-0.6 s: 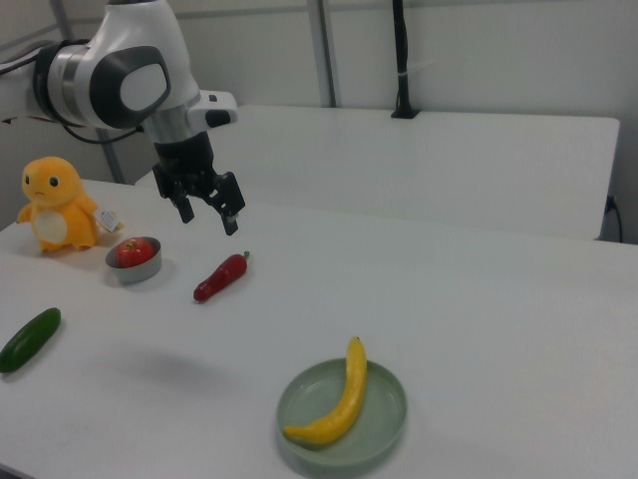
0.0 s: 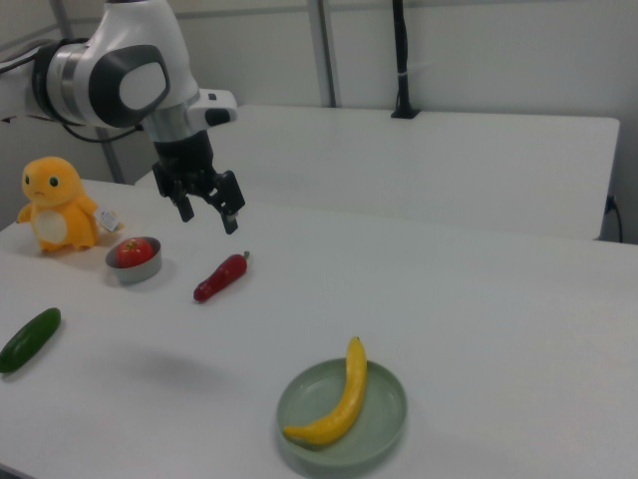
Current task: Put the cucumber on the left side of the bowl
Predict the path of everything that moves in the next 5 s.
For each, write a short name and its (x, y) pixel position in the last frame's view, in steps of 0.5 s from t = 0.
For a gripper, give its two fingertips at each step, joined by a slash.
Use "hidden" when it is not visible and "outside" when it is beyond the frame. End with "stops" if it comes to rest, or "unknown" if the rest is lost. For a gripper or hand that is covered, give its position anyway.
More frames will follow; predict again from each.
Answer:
green cucumber: (29, 340) (29, 340) (29, 340) (29, 340) (29, 340) (31, 338) (34, 336) (36, 333) (55, 293) (76, 245) (84, 239)
gripper: (232, 232)/(192, 221) (231, 234)/(190, 223) (180, 256)/(139, 246) (106, 266)/(68, 256) (46, 294)/(11, 283) (44, 334)/(8, 327) (50, 348)/(22, 344) (47, 345)/(28, 342) (59, 283)/(42, 277) (86, 251)/(69, 245) (104, 248)/(88, 242)

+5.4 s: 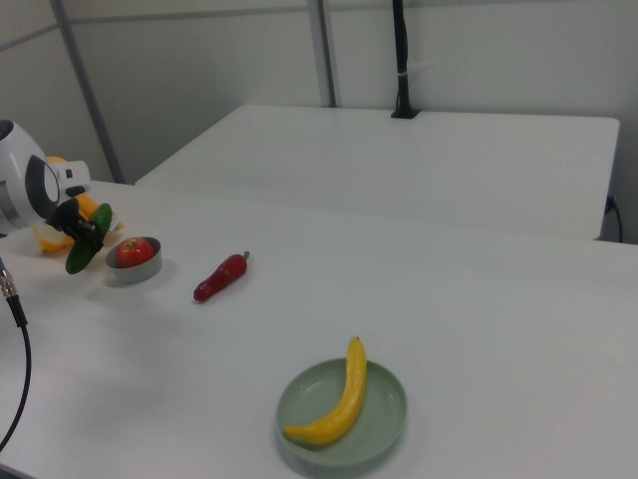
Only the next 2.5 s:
green cucumber: (89, 238) (89, 245) (91, 252) (94, 259) (96, 264) (96, 264)
gripper: (100, 248)/(83, 242) (98, 256)/(82, 250) (100, 256)/(83, 250) (103, 254)/(79, 245) (109, 228)/(78, 217) (124, 207)/(94, 206)

